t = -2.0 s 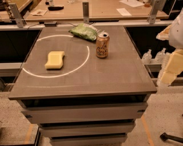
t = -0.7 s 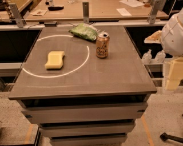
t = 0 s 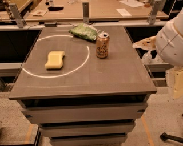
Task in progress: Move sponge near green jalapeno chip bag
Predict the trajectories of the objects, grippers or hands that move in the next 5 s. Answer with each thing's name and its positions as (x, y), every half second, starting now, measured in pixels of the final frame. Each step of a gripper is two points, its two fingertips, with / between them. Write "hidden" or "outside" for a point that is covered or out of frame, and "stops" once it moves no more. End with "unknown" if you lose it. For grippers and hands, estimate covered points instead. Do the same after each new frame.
robot gripper with yellow fingers: (133, 46)/(174, 99) (118, 51)/(169, 105) (112, 53)/(167, 107) (112, 53)/(167, 107) (112, 53)/(167, 107) (112, 53)/(167, 107) (112, 53)/(167, 107) (110, 47)/(166, 100) (105, 30)/(161, 78) (96, 17)/(151, 61) (78, 14)/(131, 55)

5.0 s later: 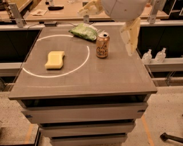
robot gripper with yellow fingers: (78, 14)/(131, 55) (75, 15)/(123, 58) (71, 17)/(114, 60) (67, 19)/(107, 62) (61, 20)/(101, 60) (56, 21)/(95, 59) (50, 26)/(89, 59) (44, 29)/(84, 59) (37, 34)/(78, 60) (34, 38)/(75, 60) (36, 41)/(75, 60)

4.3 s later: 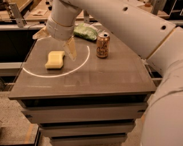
yellow sponge: (55, 60) (55, 60) (55, 60) (55, 60) (55, 60) (55, 60) (56, 57) (57, 53) (58, 42) (57, 30) (60, 23)
robot gripper with yellow fingers: (33, 38)/(74, 60) (35, 40)/(75, 60) (37, 42)/(75, 61) (38, 46)/(75, 62) (35, 54)/(73, 64) (43, 61)/(66, 66) (47, 60)/(65, 64) (49, 56)/(66, 60) (49, 44)/(67, 50) (48, 32)/(66, 37) (51, 25)/(67, 31)

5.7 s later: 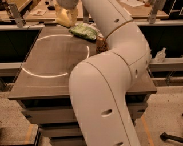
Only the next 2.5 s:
yellow sponge: (65, 18) (72, 22) (78, 27) (83, 30) (84, 34) (85, 33)
robot gripper with yellow fingers: (58, 19)/(72, 26) (64, 23)/(77, 30) (70, 27)/(83, 34) (75, 30)/(87, 38) (77, 33)/(88, 41) (78, 33)/(89, 41)

